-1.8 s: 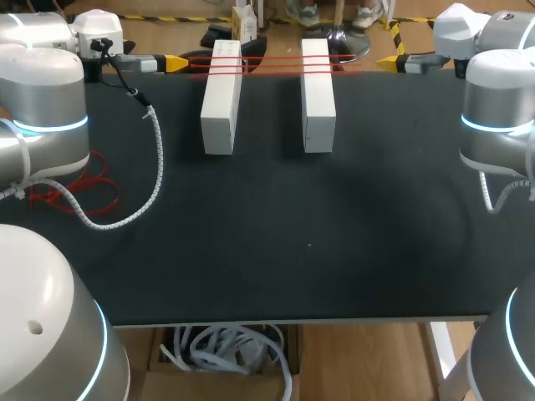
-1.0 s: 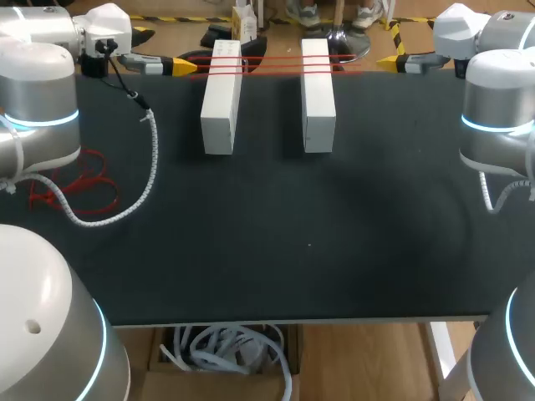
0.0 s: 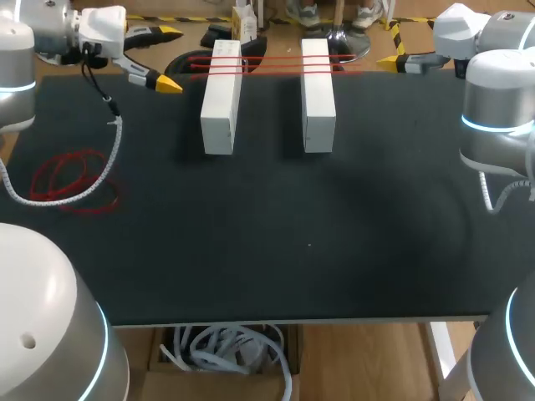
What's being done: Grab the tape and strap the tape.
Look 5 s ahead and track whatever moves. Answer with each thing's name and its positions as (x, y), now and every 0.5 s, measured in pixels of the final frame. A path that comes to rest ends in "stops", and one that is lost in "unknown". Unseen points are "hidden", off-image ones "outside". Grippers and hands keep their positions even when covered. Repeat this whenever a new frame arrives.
robot's left gripper: (182, 60) (189, 75) (186, 77) (187, 76) stops

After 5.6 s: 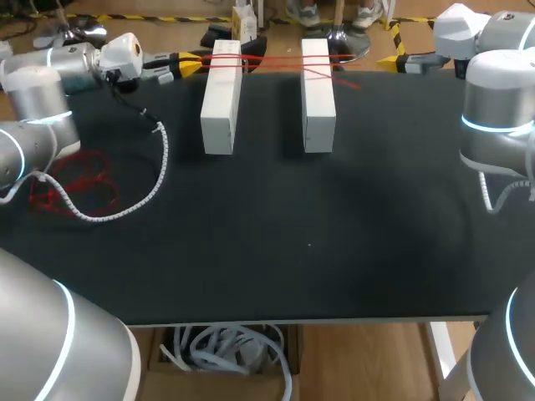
red zip tie: (279, 63) (278, 60) (277, 57) (277, 53) (286, 49) (292, 46) stops
robot's left gripper: (195, 61) (193, 51) (191, 42) (191, 40) (198, 40) (198, 38) (194, 36) stops
robot's right gripper: (405, 44) (405, 44) (405, 44) (405, 44) (405, 44) (405, 44) (405, 44) (405, 44) (408, 41) (419, 36) (425, 37)

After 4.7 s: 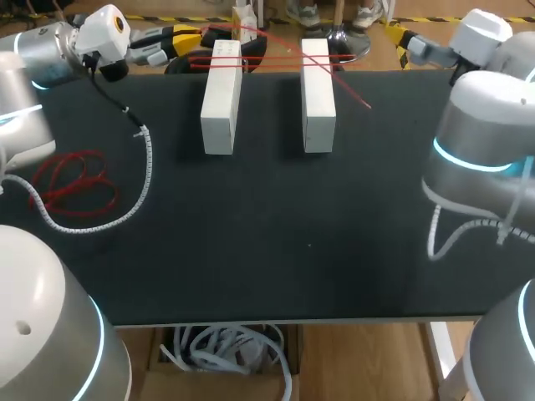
robot's right gripper: (420, 40) (425, 38) (415, 49) (401, 60) (377, 80) (363, 87) (355, 88) (351, 88) (354, 79) stops

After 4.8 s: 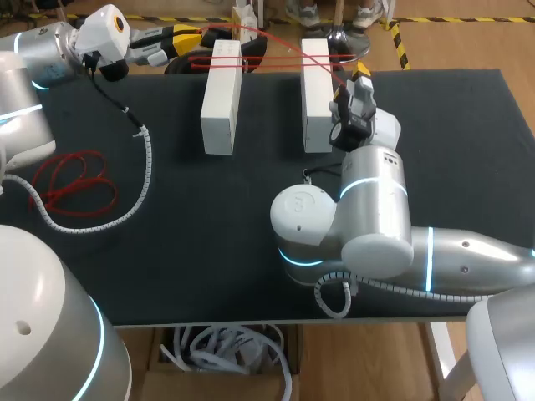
red zip tie: (292, 46) (293, 45) (293, 46) (295, 46) (299, 42) (302, 38) (306, 34) (305, 34) (298, 49) (312, 41) (311, 42)
robot's left gripper: (194, 35) (194, 35) (194, 35) (194, 35) (202, 46) (203, 35) (206, 32) (215, 38) (217, 41) (229, 34) (227, 35)

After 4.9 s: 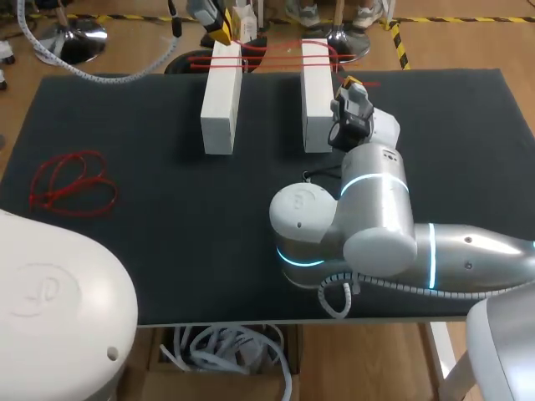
red zip tie: (311, 41) (312, 47) (316, 48) (320, 50) (324, 52) (318, 67) (311, 82) (303, 95) (301, 99) (301, 99) (304, 95)
robot's right gripper: (349, 84) (357, 88) (368, 78) (368, 77) (382, 66) (383, 61) (386, 54) (358, 56) (349, 59) (349, 61) (344, 47)

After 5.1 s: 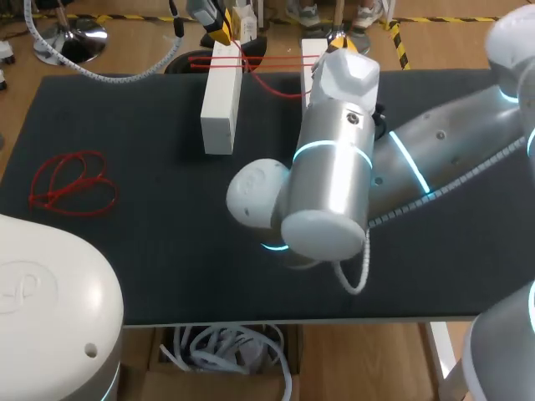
red zip tie: (304, 94) (304, 94) (304, 92) (308, 78) (310, 77) (307, 79) (310, 71) (320, 67) (315, 70) (307, 74) (298, 78)
robot's right gripper: (344, 45) (345, 47) (345, 44) (339, 17) (346, 17) (344, 23) (343, 16) (351, 13) (344, 10) (324, 26) (304, 29)

